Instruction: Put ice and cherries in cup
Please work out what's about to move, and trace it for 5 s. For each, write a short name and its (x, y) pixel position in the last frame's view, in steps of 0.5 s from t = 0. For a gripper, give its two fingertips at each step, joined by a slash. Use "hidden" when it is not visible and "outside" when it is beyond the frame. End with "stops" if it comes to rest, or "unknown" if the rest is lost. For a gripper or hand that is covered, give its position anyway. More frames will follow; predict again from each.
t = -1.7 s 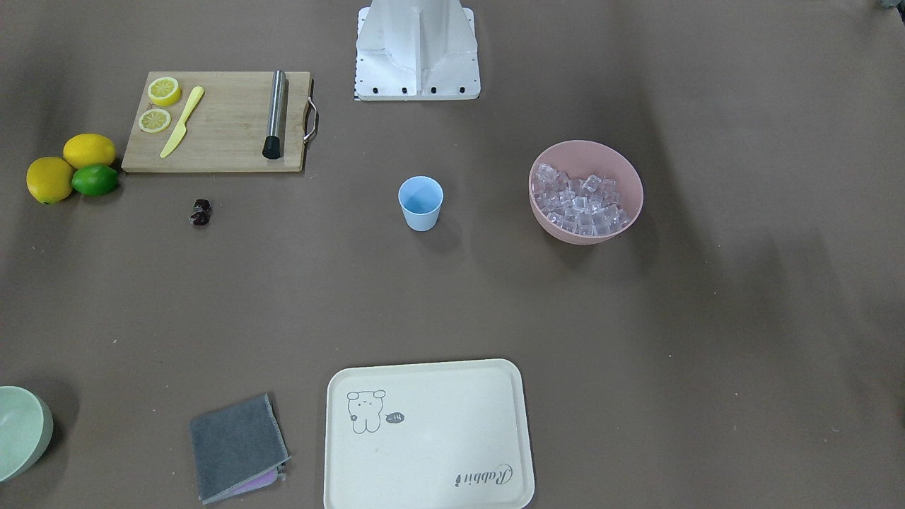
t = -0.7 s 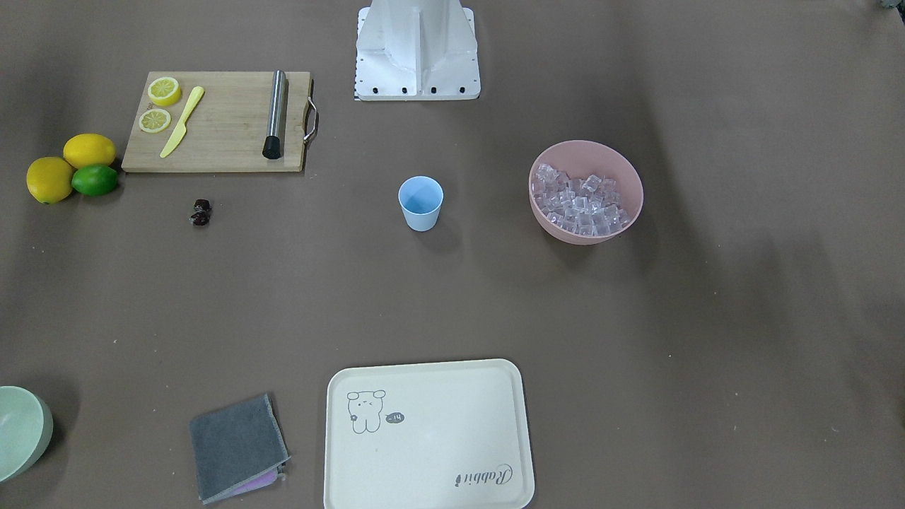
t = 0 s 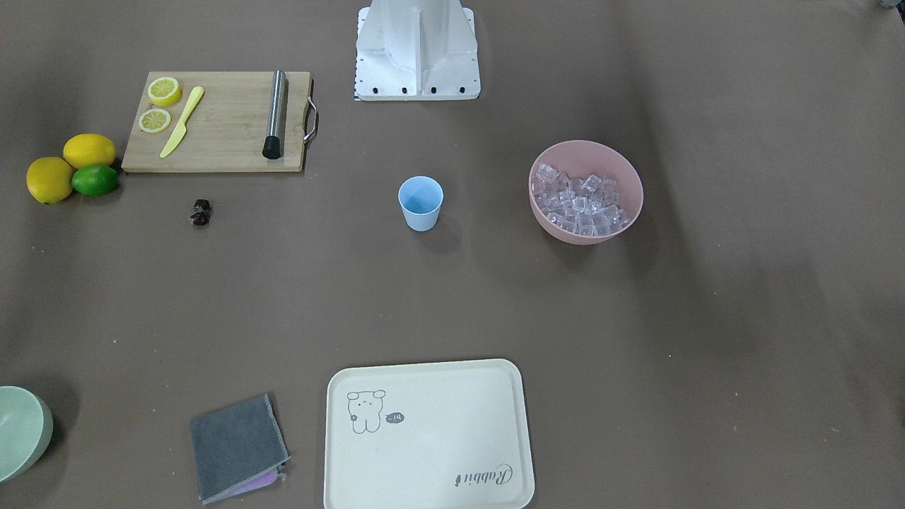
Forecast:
robot's left gripper: outside outside outside outside/(871, 164) (784, 196)/(731, 173) (687, 207)/(635, 190) (621, 201)/(569, 194) (596, 195)/(549, 190) (588, 195)/(552, 192) (591, 198)/(557, 194) (587, 201)/(559, 197)

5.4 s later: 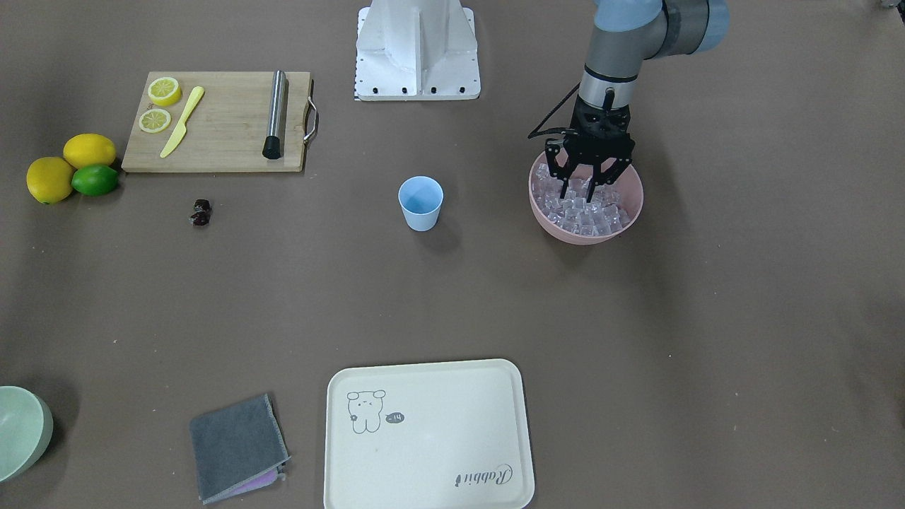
clear ice cube: (580, 202) (580, 202) (580, 202) (577, 197) (557, 189) (510, 188) (459, 188) (438, 193) (431, 200) (424, 207) (421, 209)
robot's left gripper: (586, 201)/(563, 198) (591, 205)/(568, 202) (590, 207)/(569, 204) (581, 202)/(570, 200) (563, 194)/(551, 192) (504, 199)/(492, 198) (462, 194)/(450, 193) (433, 185)/(422, 184) (430, 195)/(419, 194) (431, 195)/(419, 194) (447, 184)/(408, 178)

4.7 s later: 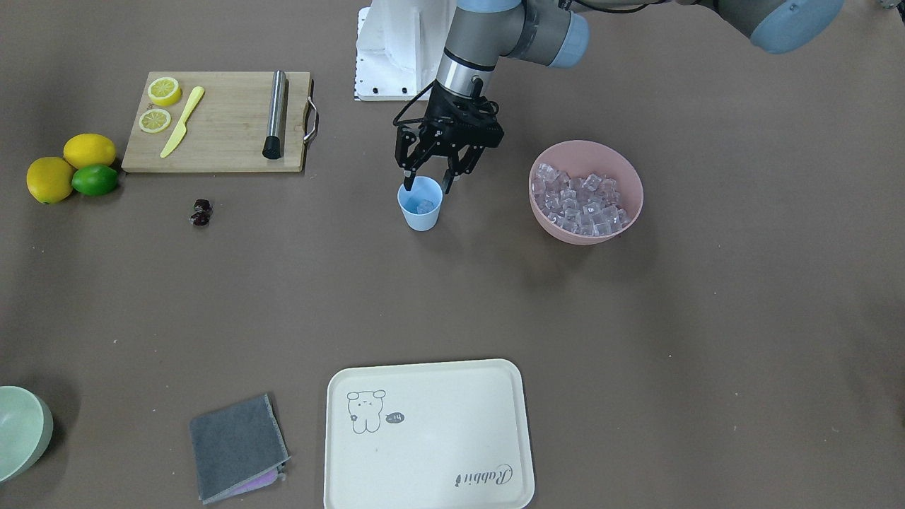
clear ice cube: (593, 184) (593, 184) (593, 184) (593, 184) (593, 184) (593, 184) (593, 184) (595, 184) (581, 181) (556, 177) (530, 173)
robot's left gripper: (437, 193)/(411, 190) (464, 181)/(424, 174) (561, 182)/(522, 177) (610, 185)/(571, 179) (614, 192)/(578, 187) (609, 190)/(575, 184) (610, 189)/(578, 183) (608, 190)/(582, 185) (596, 186)/(585, 183) (578, 174)/(566, 171) (504, 181)/(492, 179)

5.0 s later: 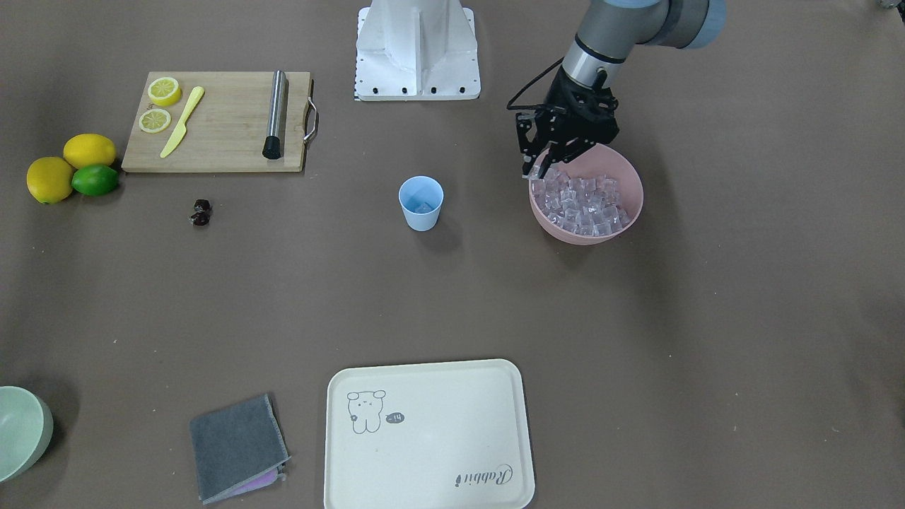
clear ice cube: (533, 173) (496, 178) (458, 183) (430, 189) (429, 201) stops
robot's left gripper: (511, 180)/(499, 178) (458, 190)/(446, 189) (439, 193)/(427, 192) (434, 189)/(423, 188) (444, 187)/(414, 183) (488, 178)/(442, 171) (577, 188)/(530, 181) (625, 203)/(577, 197) (628, 213)/(583, 207) (625, 213)/(580, 208) (619, 212)/(575, 206)

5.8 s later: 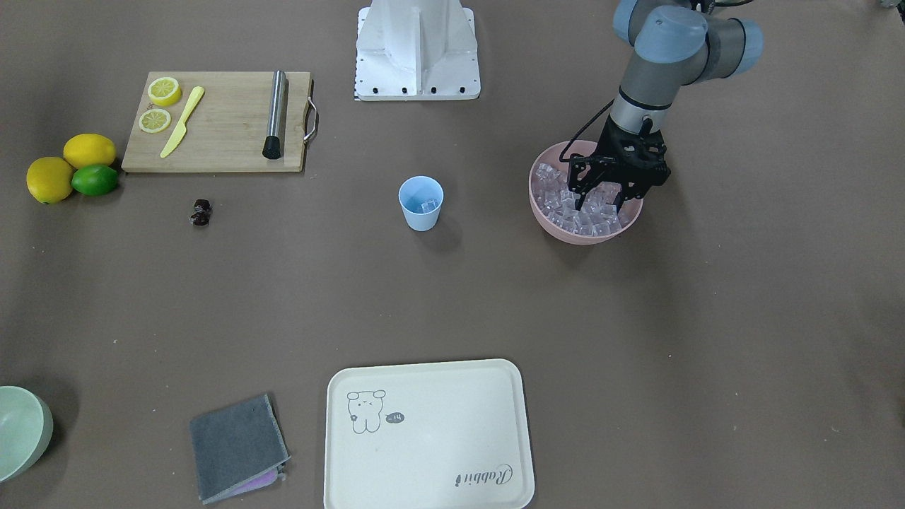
clear ice cube: (593, 206) (589, 206) (585, 205) (579, 193) (542, 186) (493, 184) (443, 182) (425, 184) (423, 190) (420, 198) (419, 204)
clear ice cube: (608, 211) (604, 209) (599, 208) (593, 194) (556, 188) (506, 185) (456, 183) (437, 187) (435, 192) (431, 198) (428, 202)
robot's left gripper: (611, 213)/(578, 209) (605, 213)/(578, 209) (602, 210)/(575, 205) (596, 197)/(569, 191) (559, 196)/(532, 191) (501, 195)/(475, 190) (449, 183)/(422, 179) (438, 190)/(412, 186) (438, 190)/(411, 187) (448, 187)/(402, 181) (457, 184)/(410, 177)

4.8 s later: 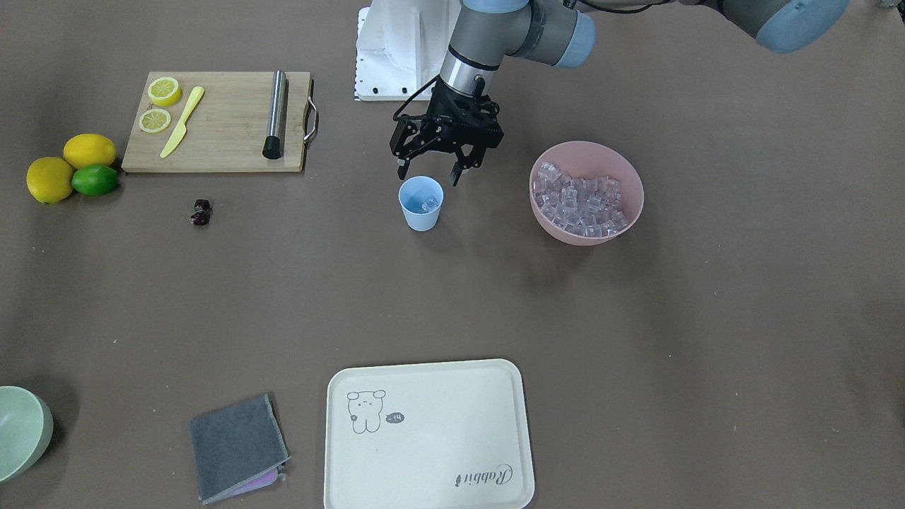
dark cherries: (201, 212) (201, 212) (201, 212) (201, 212) (201, 212) (201, 212) (201, 212) (201, 212) (201, 212) (217, 214) (232, 215)
robot's left gripper: (450, 185)/(402, 178) (495, 175)/(444, 171) (616, 167)/(559, 165) (800, 178)/(736, 165) outside/(898, 149) outside stops
robot's right gripper: outside outside (21, 205)/outside (86, 214)/(24, 223) (142, 217)/(83, 225) (198, 221)/(142, 226) (193, 215)/(140, 216) (202, 210)/(156, 207) (199, 209)/(171, 207) (195, 208)/(193, 208) (241, 212)/(240, 212)

